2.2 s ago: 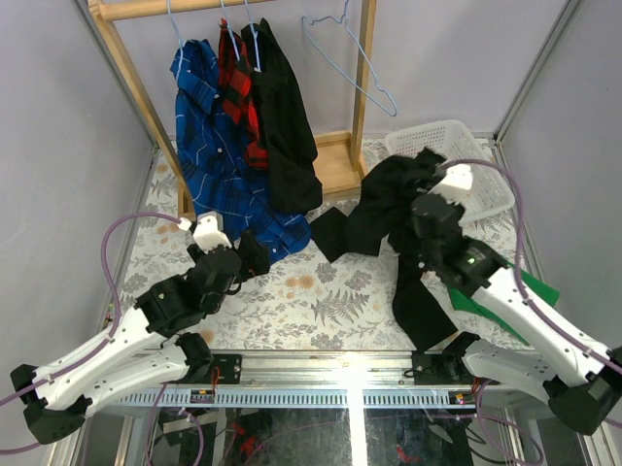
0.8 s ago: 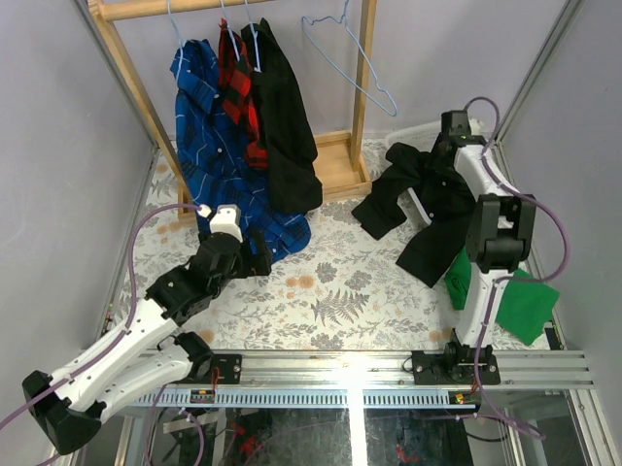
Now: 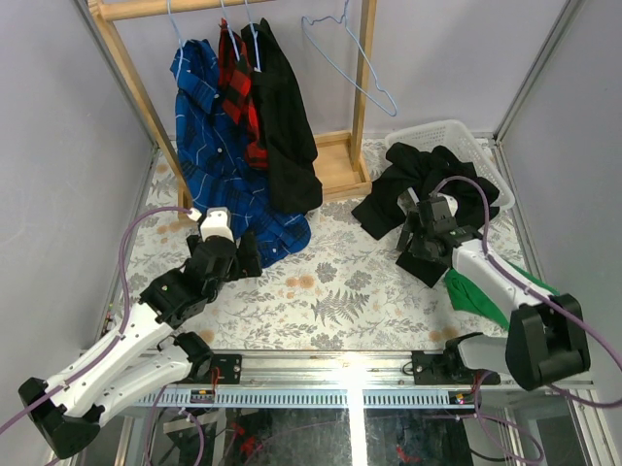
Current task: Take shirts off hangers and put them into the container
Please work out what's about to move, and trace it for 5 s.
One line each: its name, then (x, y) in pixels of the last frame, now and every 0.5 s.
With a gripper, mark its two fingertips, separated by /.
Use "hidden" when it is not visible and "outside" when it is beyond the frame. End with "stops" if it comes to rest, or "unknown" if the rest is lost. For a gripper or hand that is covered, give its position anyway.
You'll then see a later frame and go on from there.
black shirt: (428, 202) (428, 200) (428, 193) (430, 185) (430, 186) (430, 186) (430, 186) (434, 184) (440, 179) (443, 176) (444, 184)
robot's right gripper: (402, 247)/(428, 254) (407, 254)/(424, 259) (429, 223)/(430, 223) (449, 140)/(451, 141) (423, 180)/(441, 185) (393, 184)/(413, 188) (358, 224)/(380, 223) (367, 218)/(372, 217) (397, 173)/(398, 173) (443, 174)/(445, 175) (432, 168)/(453, 173)

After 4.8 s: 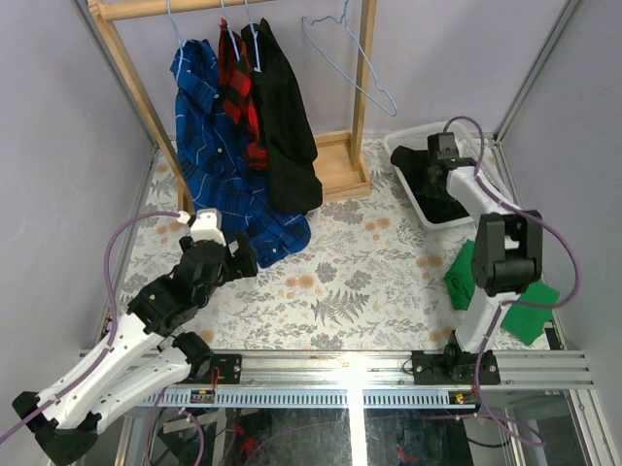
black shirt: (444, 183) (444, 185) (446, 192) (448, 202) stops
white plastic basket: (449, 174) (447, 175) (446, 182) (447, 191) stops
robot's right gripper: (428, 194)/(444, 198) (419, 151)/(433, 154) (409, 199)/(424, 204) (431, 158)/(449, 164) (423, 203)/(434, 206) (417, 174)/(446, 180) (379, 212)/(394, 213) (321, 229)/(345, 218) (289, 159)/(319, 149) (269, 143)/(298, 136) (271, 131)/(288, 127)

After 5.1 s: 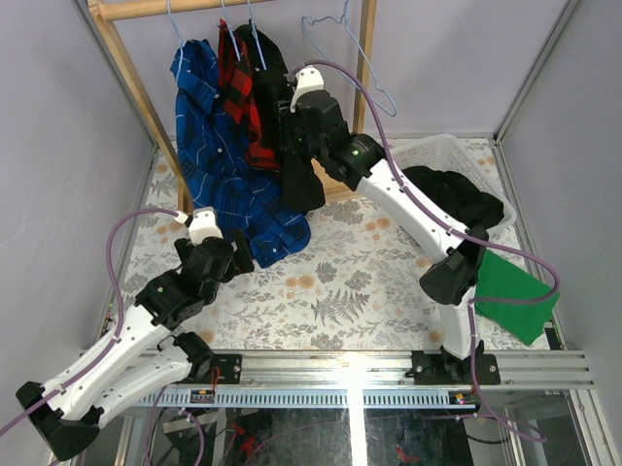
black shirt with white tag: (284, 119) (284, 119) (285, 118) (287, 115) (290, 111) (298, 108) (318, 115) (343, 131) (364, 148) (378, 176) (393, 204)
light blue wire hanger: (259, 48) (260, 47) (262, 46) (267, 43) (276, 36) (294, 28) (320, 29) (347, 36) (372, 58) (393, 106) (414, 154)
robot's left gripper: (210, 256)/(246, 250) (211, 257)/(247, 250) (212, 257)/(248, 251) (212, 257)/(249, 251) (213, 257)/(249, 251) (213, 257)/(249, 252) (213, 257)/(249, 252) (213, 258)/(250, 252) (214, 258)/(250, 252) (212, 256)/(249, 251) (219, 230)/(251, 225)
robot's right gripper: (277, 131)/(291, 127) (281, 127)/(293, 123) (283, 117)/(286, 117) (289, 110)/(289, 110) (294, 104)/(294, 104) (316, 89)/(316, 89) (338, 112)/(338, 112) (376, 118)/(376, 118) (411, 147)/(411, 147) (383, 255)/(383, 255) (466, 225)/(466, 225)

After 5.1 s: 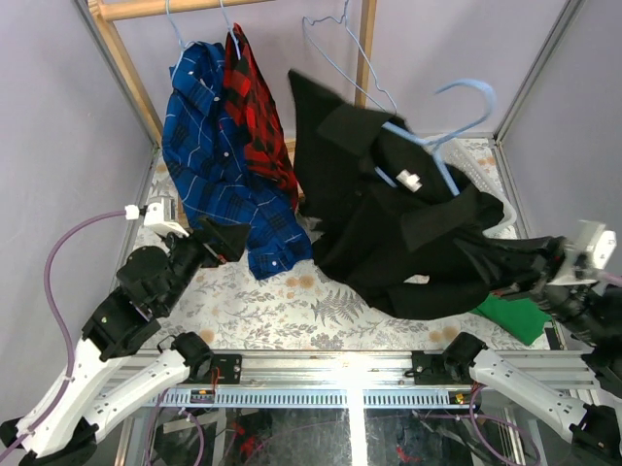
black shirt with white tag: (397, 212) (354, 256) (328, 283) stops
light blue wire hanger: (420, 167) (334, 227) (279, 262) (274, 258) (273, 257) (273, 258) (272, 260) (271, 263) (269, 270) stops
robot's left gripper: (218, 227)/(249, 224) (218, 230)/(245, 232) (251, 230)/(276, 238) (270, 230)/(286, 236) (273, 231)/(283, 234) (277, 234)/(278, 234) (271, 230)/(279, 231) (278, 234)/(278, 234) (273, 243)/(273, 243) (279, 244)/(280, 244) (278, 243)/(279, 243)
robot's right gripper: (454, 232)/(454, 232) (364, 292)/(364, 292) (347, 287)/(347, 287) (343, 284)/(343, 284) (341, 283)/(341, 283) (341, 282)/(341, 282) (341, 285)/(341, 285) (341, 289)/(344, 282) (339, 280)/(356, 255) (324, 270)/(329, 264) (321, 271)/(324, 267)

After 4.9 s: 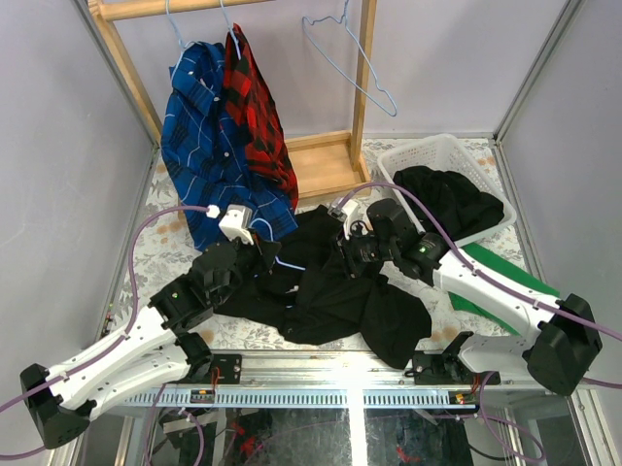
light blue wire hanger: (272, 269) (272, 267) (270, 266) (276, 265) (277, 267) (280, 272) (282, 275) (283, 273) (289, 264) (294, 257) (295, 255)
robot's left gripper: (278, 243)/(279, 243) (276, 241)/(277, 241) (249, 238)/(249, 238) (246, 238)/(246, 238) (248, 239)/(248, 239) (260, 242)/(260, 242) (261, 243)/(262, 243) (261, 243)/(261, 243) (248, 244)/(273, 243) (232, 257)/(261, 250) (237, 267)/(254, 261)
robot's right gripper: (321, 272)/(325, 266) (323, 267)/(323, 267) (358, 248)/(358, 248) (367, 264)/(367, 264) (362, 272)/(365, 267) (338, 275)/(348, 258) (334, 281)/(339, 272) (337, 280)/(338, 278) (341, 275)/(341, 275) (349, 268)/(349, 268) (350, 268)/(350, 268)

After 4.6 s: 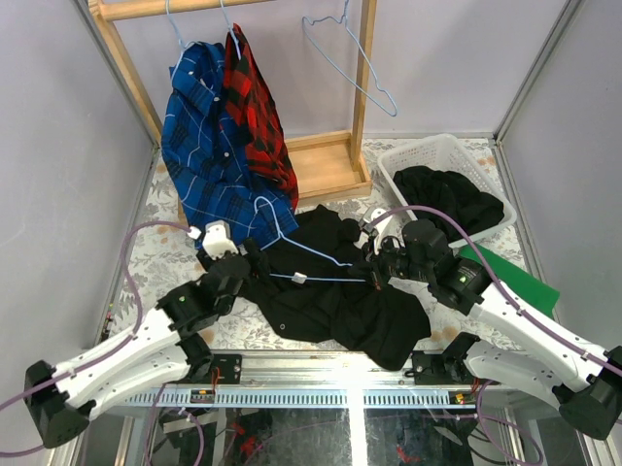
light blue wire hanger: (295, 255) (295, 255) (303, 258) (329, 224) (362, 190) (355, 185) (333, 149) (311, 86) (306, 55) stops
robot's left gripper: (235, 261)/(264, 254) (236, 266)/(246, 262) (234, 265)/(234, 265) (249, 263)/(249, 263) (300, 292)/(311, 294) (254, 266)/(287, 268) (229, 261)/(266, 262) (222, 262)/(259, 261) stops
robot's right gripper: (349, 268)/(349, 268) (350, 269)/(350, 269) (367, 275)/(367, 275) (388, 260)/(388, 260) (406, 241)/(406, 241) (395, 236)/(395, 236) (371, 202)/(371, 202) (342, 137)/(342, 137) (334, 105)/(334, 105) (335, 108)/(336, 107) (340, 111)/(363, 104)

